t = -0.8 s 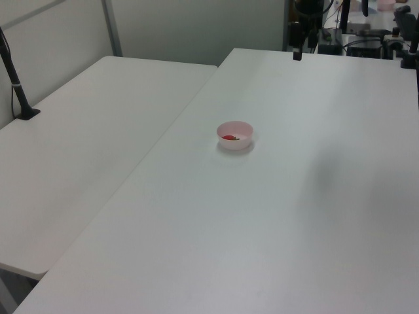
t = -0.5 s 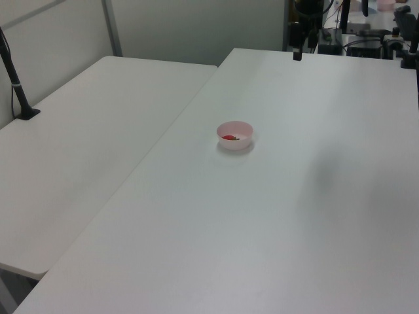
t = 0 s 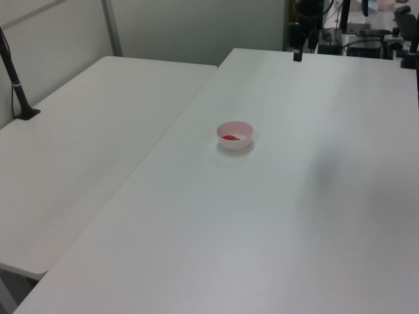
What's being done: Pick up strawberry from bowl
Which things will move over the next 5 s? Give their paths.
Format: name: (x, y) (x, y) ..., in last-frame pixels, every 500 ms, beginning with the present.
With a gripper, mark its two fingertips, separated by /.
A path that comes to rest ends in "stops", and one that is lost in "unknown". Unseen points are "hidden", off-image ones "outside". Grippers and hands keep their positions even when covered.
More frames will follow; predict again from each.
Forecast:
red toy strawberry: (230, 140) (230, 140) (230, 140) (230, 140) (230, 140) (230, 140) (230, 140) (230, 140) (231, 139) (233, 138) (231, 130)
gripper: (311, 49)/(298, 61) (297, 62)/(283, 73) (272, 86)/(260, 98) (255, 104)/(242, 116) (253, 114)/(232, 120) (250, 126)/(229, 128) (246, 129)/(227, 130) (244, 134)/(225, 135) (241, 137)/(226, 138) (243, 139)/(225, 141) (238, 138)/(227, 138)

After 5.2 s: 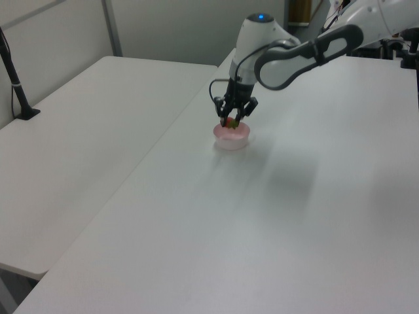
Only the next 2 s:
red toy strawberry: (230, 123) (244, 111) (269, 98) (288, 101) (289, 104)
gripper: (235, 125)/(223, 125) (251, 111)/(241, 115) (276, 96)/(271, 102) (293, 98)/(289, 104) (291, 91)/(284, 102)

